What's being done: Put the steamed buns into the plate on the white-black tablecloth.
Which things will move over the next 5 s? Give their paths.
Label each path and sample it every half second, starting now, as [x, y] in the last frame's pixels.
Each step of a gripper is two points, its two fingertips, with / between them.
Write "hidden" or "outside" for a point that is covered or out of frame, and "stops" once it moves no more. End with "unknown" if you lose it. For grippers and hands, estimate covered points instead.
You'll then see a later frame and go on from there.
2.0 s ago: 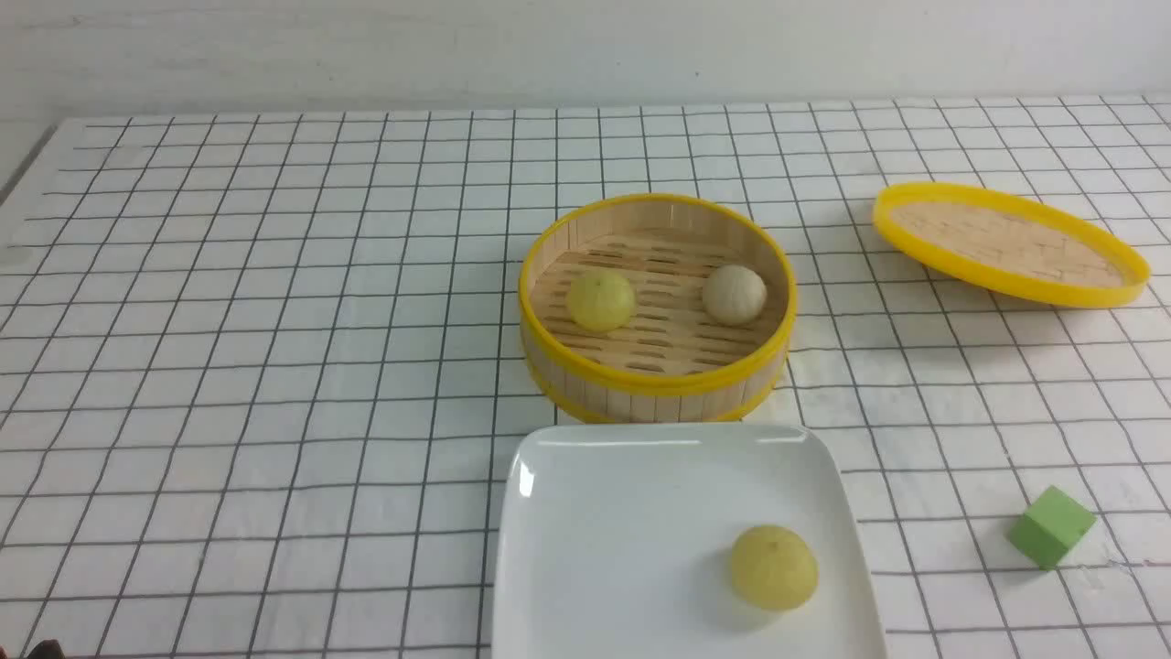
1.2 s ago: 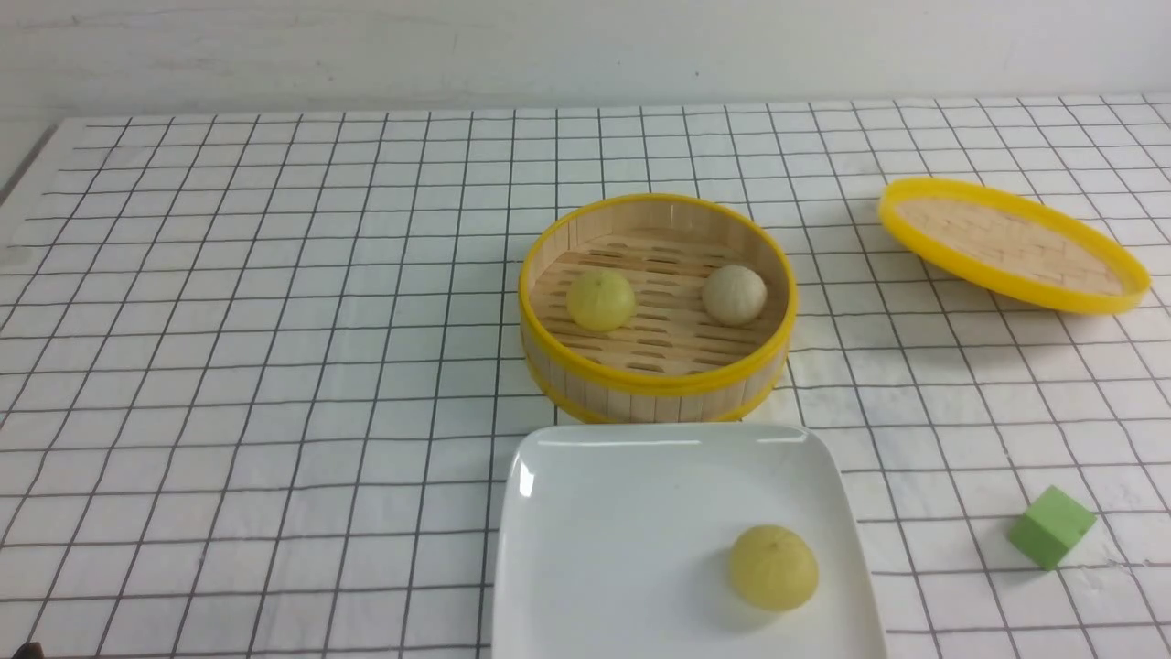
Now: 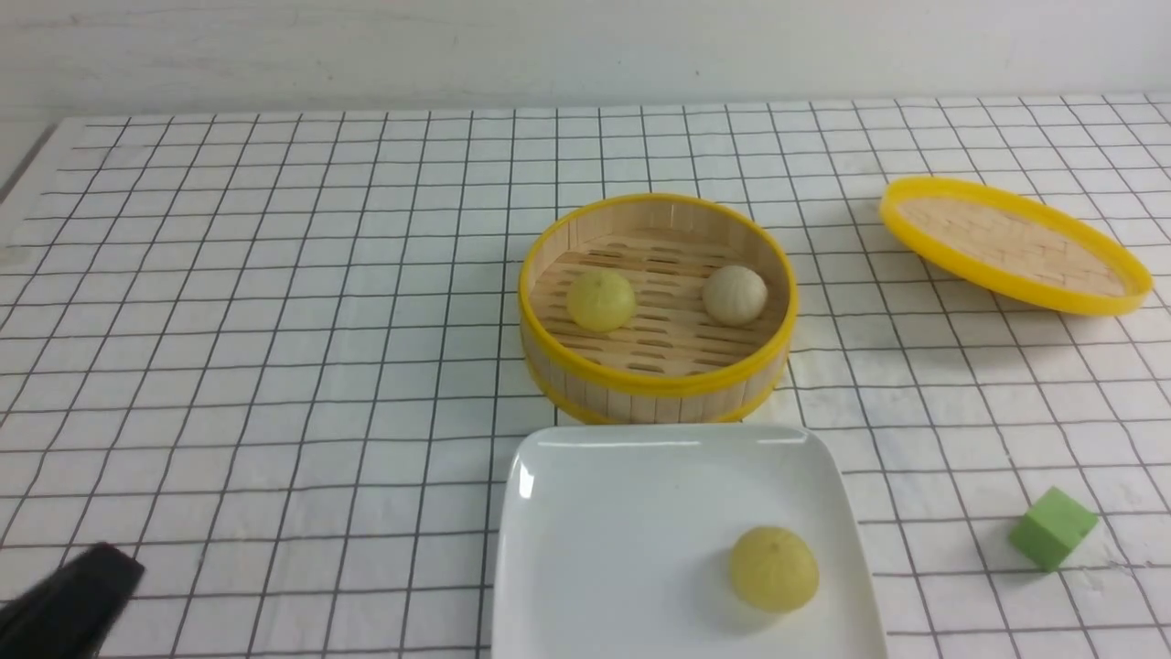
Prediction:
white steamed bun: [734, 295] [734, 295] [734, 295] [734, 295] [734, 295] [752, 302] [696, 492] [673, 552] stops
robot's left gripper: [127, 591]/[134, 578] outside [264, 652]/[267, 650] [262, 633]/[269, 629] [259, 629]/[269, 625] [245, 631]/[258, 626] [240, 624]/[255, 618] [226, 601]/[243, 595] [238, 559]/[240, 559] [428, 372]/[431, 371] [563, 265]/[623, 278]
robot's right gripper: outside [1167, 575]/[1169, 575] [855, 438]/[864, 441] [730, 296]/[789, 277] [713, 293]/[737, 286] [754, 279]/[759, 278] [647, 521]/[688, 504] [828, 392]/[854, 378] outside outside outside

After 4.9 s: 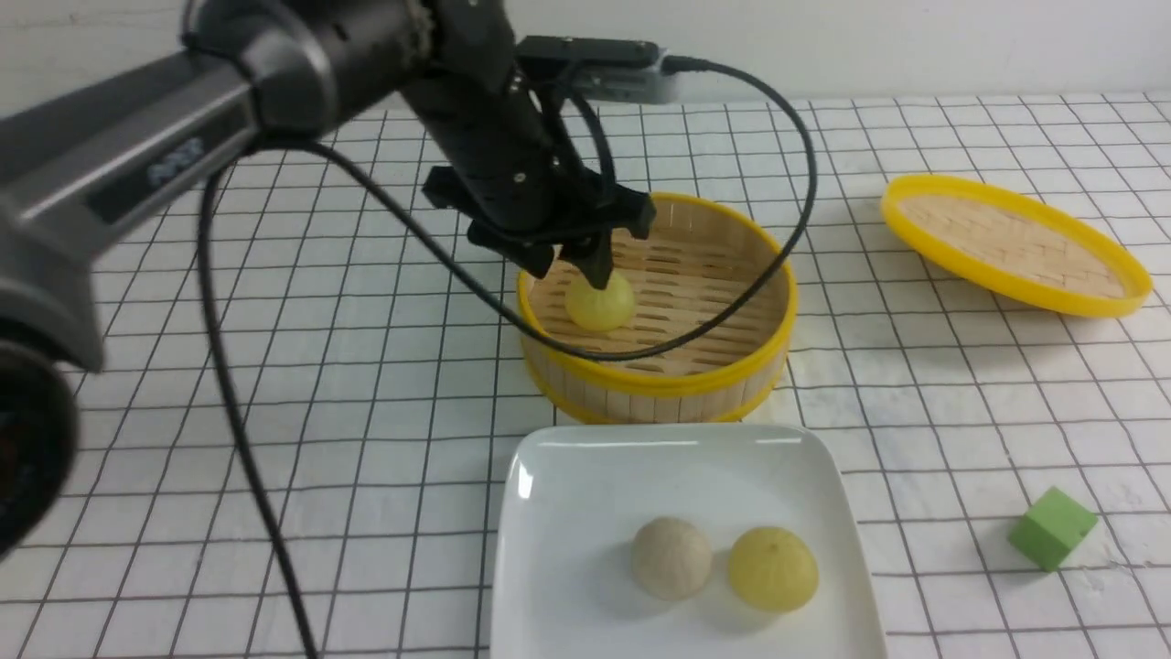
yellow steamed bun: [600, 298] [597, 302] [597, 249] [516, 121] [569, 536] [580, 560] [590, 579] stops
robot's left gripper: [552, 265]/[606, 275] [573, 301]/[616, 315] [590, 248]/[592, 249] [505, 140]/[509, 140] [554, 534]/[563, 536] [570, 473]/[631, 486] [569, 411]/[626, 425] [593, 414]/[598, 415] [593, 415]/[596, 416] [578, 410]/[582, 411] [576, 409]/[582, 410]

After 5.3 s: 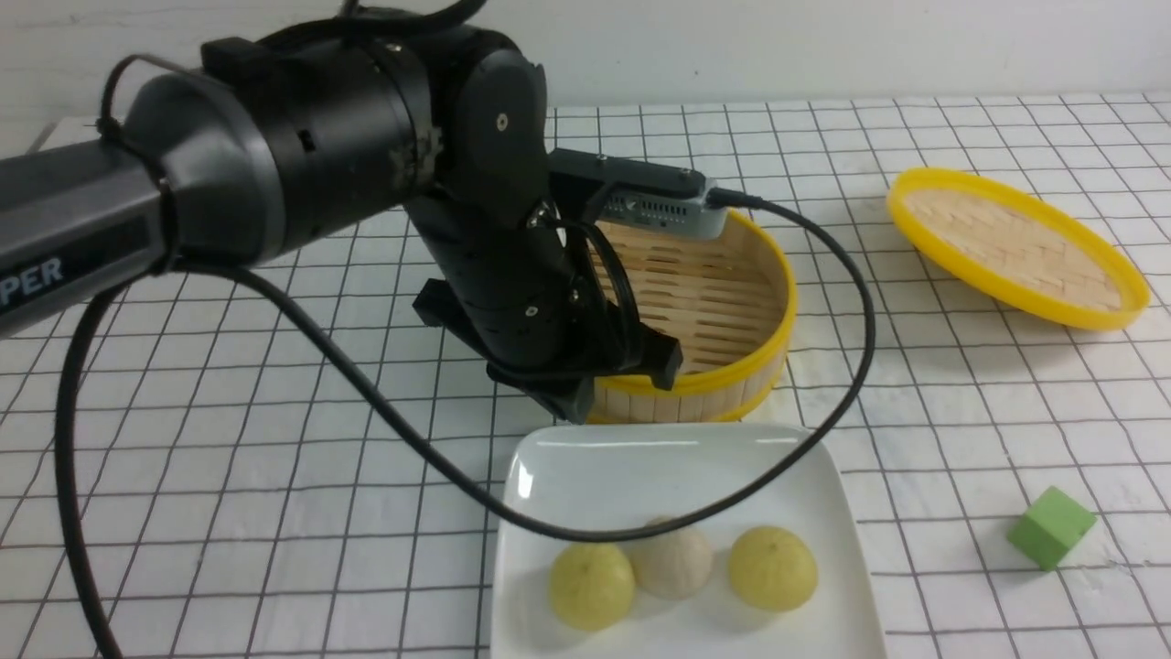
robot's left gripper: [576, 404]/[583, 406] [449, 268]/[458, 271] [220, 452]/[220, 452] [369, 403]/[370, 403] [360, 423]/[362, 423] [83, 582]/[87, 582] outside stops

